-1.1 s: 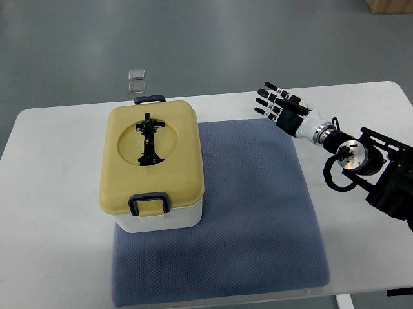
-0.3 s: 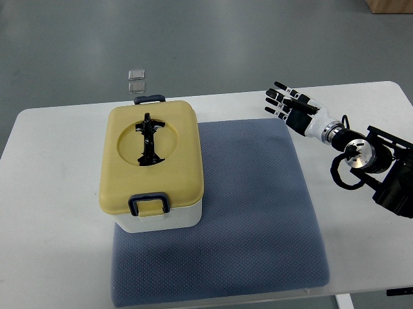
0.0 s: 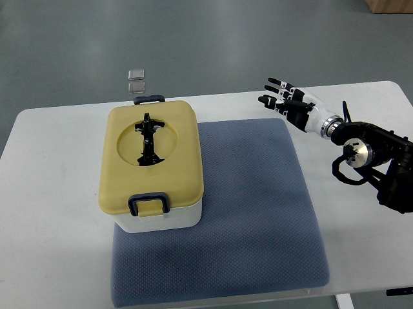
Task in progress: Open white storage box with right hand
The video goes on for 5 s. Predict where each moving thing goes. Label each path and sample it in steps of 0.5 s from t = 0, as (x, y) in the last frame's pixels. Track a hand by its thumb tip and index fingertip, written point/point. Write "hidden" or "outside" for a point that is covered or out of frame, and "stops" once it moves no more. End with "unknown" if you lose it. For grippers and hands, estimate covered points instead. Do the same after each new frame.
white and black robot hand: (259, 99)/(268, 79) (273, 104)/(283, 75) (262, 82)/(268, 37) (235, 93)/(203, 44) (199, 120)/(143, 92) (171, 135)/(109, 121) (159, 141)/(96, 128) (156, 142)/(98, 132) (155, 142)/(106, 138) (154, 141)/(117, 142) (152, 140)/(131, 145)

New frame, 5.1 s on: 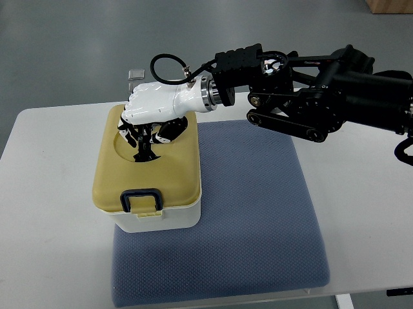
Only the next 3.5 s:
yellow box lid with black handle: (147, 155) (165, 108) (182, 61) (267, 74) (272, 118) (268, 160) stops
white and black robot hand: (152, 140)/(134, 145) (180, 87)/(168, 94) (209, 35)/(201, 42) (287, 52)/(284, 58) (291, 100)/(272, 83) (286, 143)/(248, 100) (284, 143)/(252, 98) (269, 93)/(270, 64)

